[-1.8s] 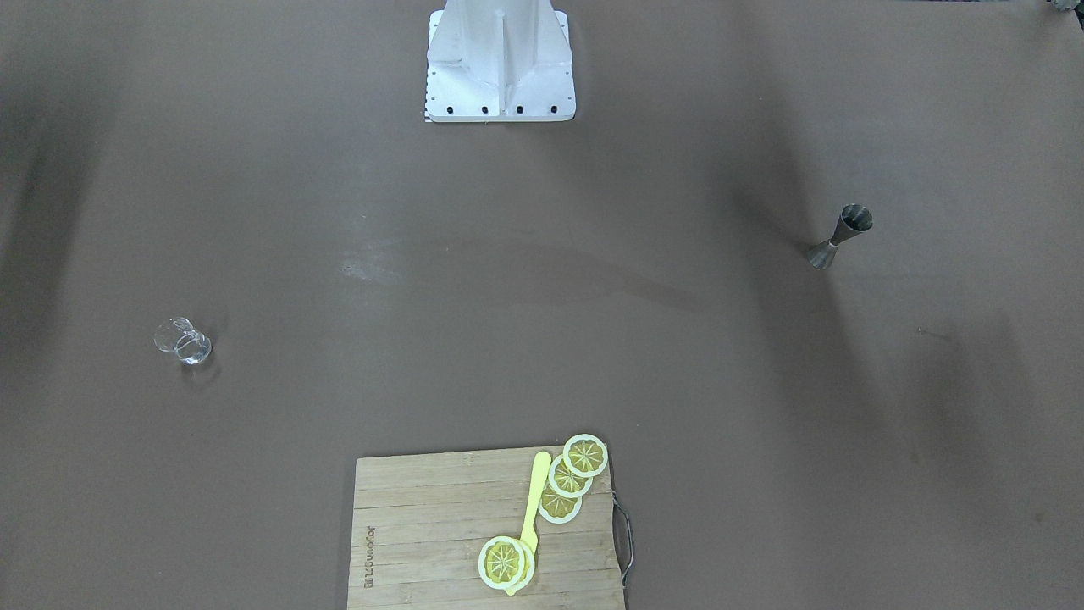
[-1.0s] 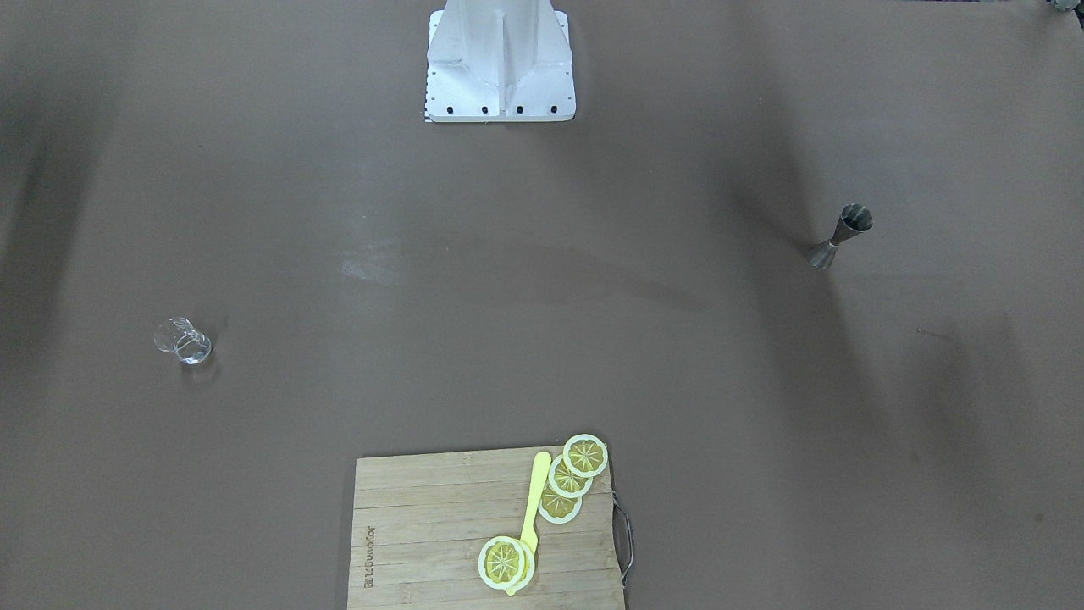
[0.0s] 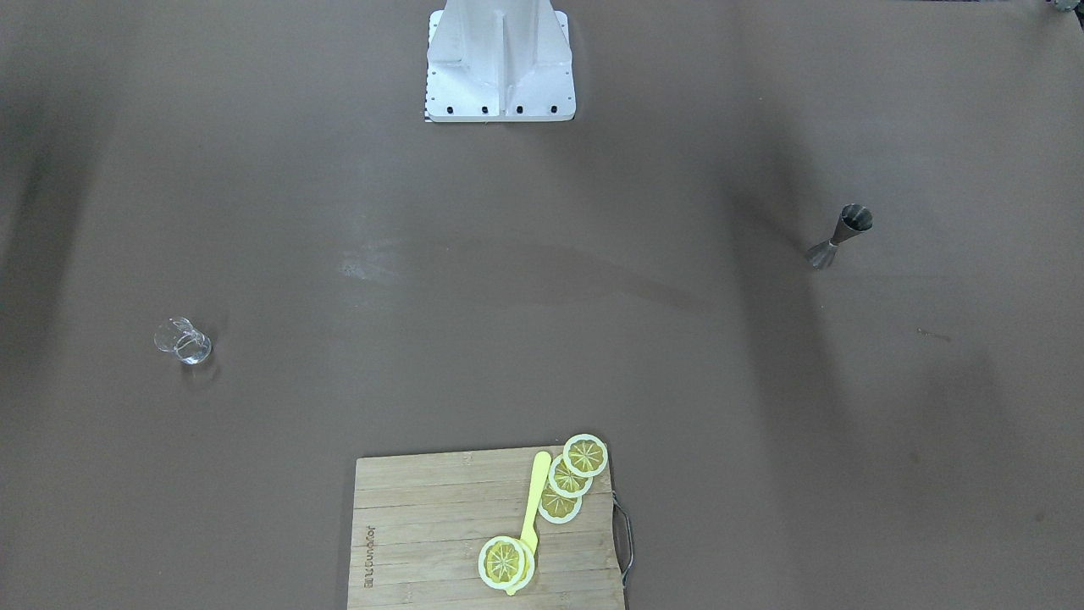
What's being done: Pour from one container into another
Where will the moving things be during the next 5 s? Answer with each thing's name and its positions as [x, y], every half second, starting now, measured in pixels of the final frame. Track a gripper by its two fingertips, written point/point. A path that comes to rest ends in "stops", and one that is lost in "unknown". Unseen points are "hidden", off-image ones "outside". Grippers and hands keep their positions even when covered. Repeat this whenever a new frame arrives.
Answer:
robot's left gripper: outside outside [1025, 206]/[985, 227] [952, 195]/[905, 211] [931, 158]/[885, 167] [899, 130]/[850, 138] [887, 136]/[832, 145] [871, 139]/[816, 150] [854, 132]/[802, 142] [847, 135]/[796, 145] [849, 146]/[800, 158]
robot's right gripper: outside outside outside outside outside outside outside outside [10, 208]/outside [26, 229]/outside [40, 263]/outside

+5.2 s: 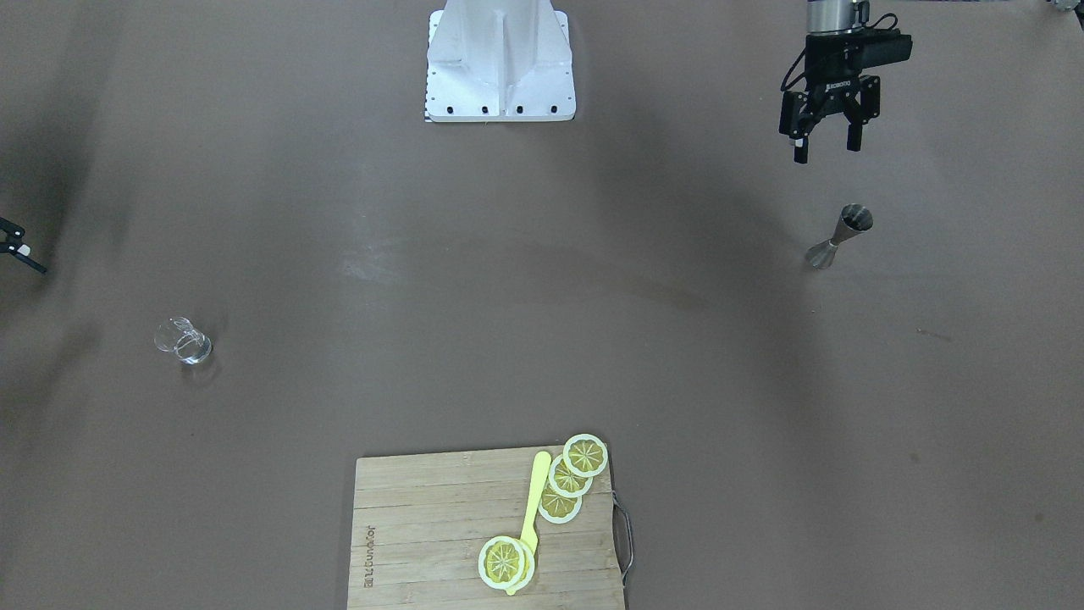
robot's left gripper: [852, 152]/[802, 164] [850, 173]/[800, 181] [856, 187]/[804, 196] [849, 203]/[797, 211] [855, 211]/[802, 219] [850, 221]/[798, 229] [866, 228]/[815, 238] [866, 239]/[820, 249] [867, 247]/[827, 256] [867, 251]/[834, 259] [865, 254]/[837, 260]
robot's right gripper: [42, 272]/outside [62, 265]/[20, 322] [78, 246]/[46, 306] [91, 255]/[65, 314] [101, 282]/[72, 341] [112, 301]/[75, 359] [139, 304]/[104, 361] [162, 314]/[126, 370] [174, 314]/[140, 369] [176, 320]/[139, 375] [183, 324]/[143, 378]

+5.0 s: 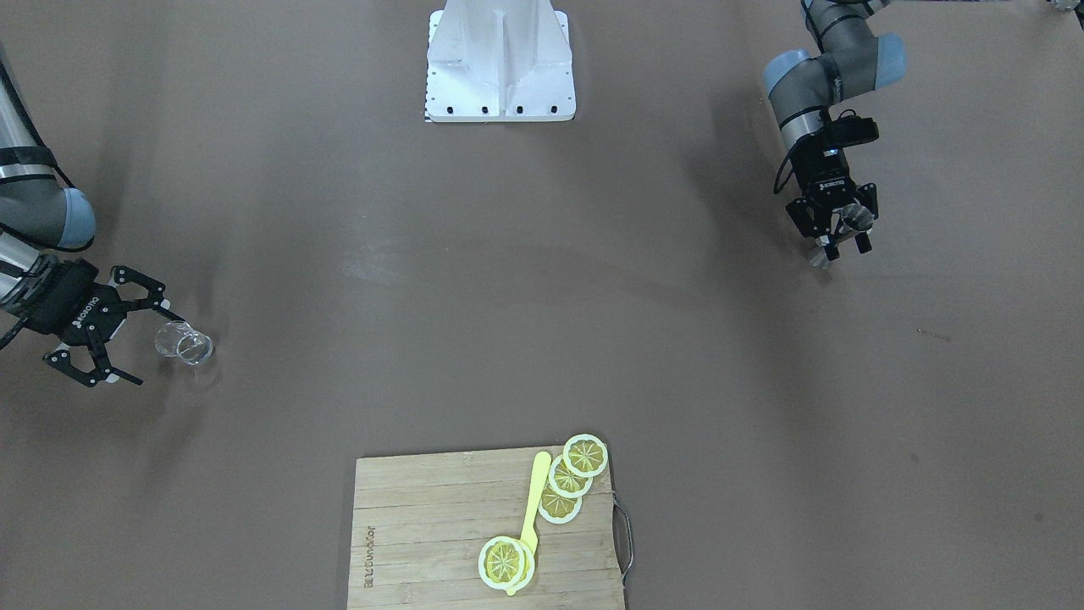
steel double-cone jigger: [840, 236] [847, 233] [853, 231] [856, 228] [845, 225] [834, 221] [779, 229] [703, 242] [624, 251] [543, 257] [476, 261]
robot's left gripper: [865, 254]/[837, 260] [857, 256]/[839, 260] [856, 255]/[843, 257] [873, 253]/[861, 256] [871, 245]/[857, 248] [840, 251]/[825, 254] [791, 268]/[774, 269] [707, 284]/[690, 283] [618, 300]/[602, 295] [540, 294]/[527, 286] [472, 290]/[463, 280]
robot's right gripper: [183, 324]/[144, 378] [192, 319]/[154, 374] [196, 316]/[159, 371] [196, 318]/[159, 372] [198, 320]/[159, 373] [210, 316]/[173, 369] [214, 320]/[179, 369] stops

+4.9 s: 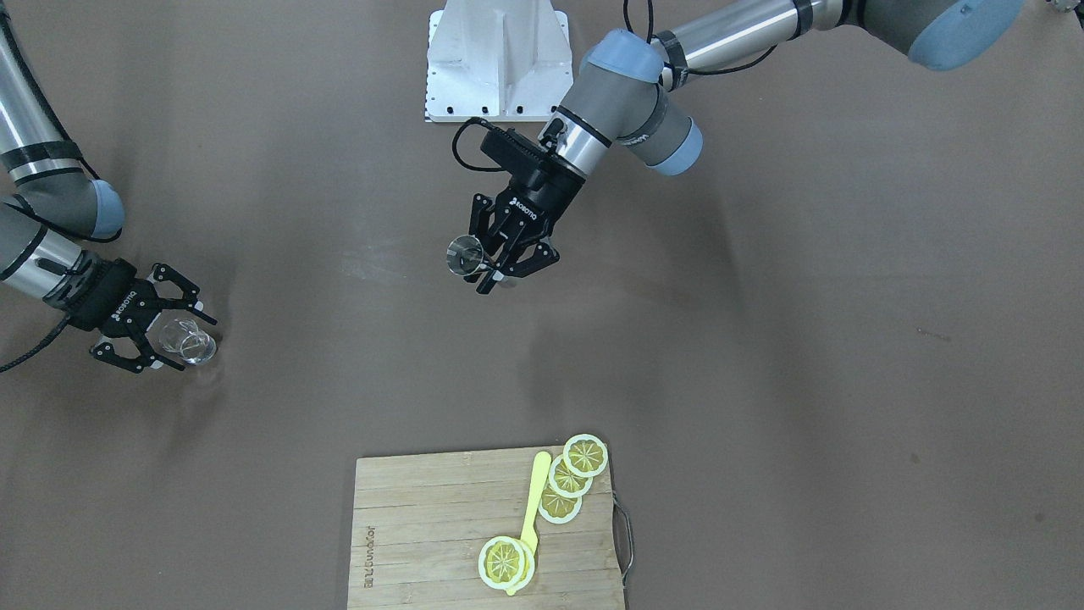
small clear glass measuring cup: [188, 341] [187, 339] [187, 338] [191, 336] [200, 334] [218, 321] [239, 305] [260, 289] [292, 253] [328, 211] [346, 194]
steel double-cone jigger: [478, 263] [469, 256] [460, 249] [454, 237] [451, 220] [453, 210] [456, 202] [460, 194] [464, 199] [469, 208] [469, 210]
robot's left gripper: [482, 294]/[472, 284] [445, 278]/[436, 267] [454, 275]/[444, 264] [450, 275]/[440, 265] [440, 254]/[431, 244] [466, 240]/[457, 229] [464, 225]/[456, 215] [451, 220]/[444, 209] [452, 225]/[445, 215] [459, 237]/[451, 227] [459, 238]/[451, 228]
robot's right gripper: [213, 324]/[183, 365] [214, 326]/[186, 364] [214, 328]/[189, 363] [214, 330]/[192, 360] [220, 327]/[200, 356] [223, 321]/[205, 350] [236, 300]/[220, 330] [267, 284]/[259, 317] [306, 261]/[308, 292] [335, 210]/[340, 241] [357, 196]/[359, 229]

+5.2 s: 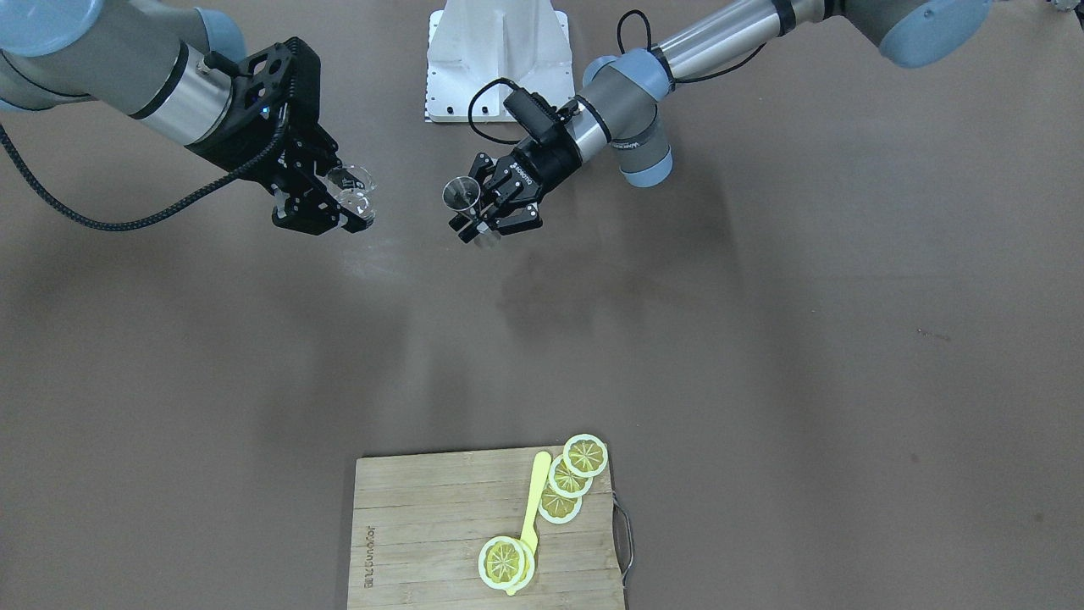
small clear glass measuring cup: [352, 188] [372, 174] [382, 170] [391, 168] [398, 168] [402, 175] [406, 182] [407, 186] [406, 186] [410, 190] [418, 198]
robot's right gripper: [361, 192]/[362, 225] [372, 182]/[373, 213] [385, 167]/[395, 195] [387, 166]/[398, 194] [390, 173]/[400, 202] [403, 178]/[412, 208] [404, 178]/[414, 207] [403, 177]/[413, 206] [401, 177]/[411, 206] [403, 177]/[413, 207] [412, 182]/[422, 212]

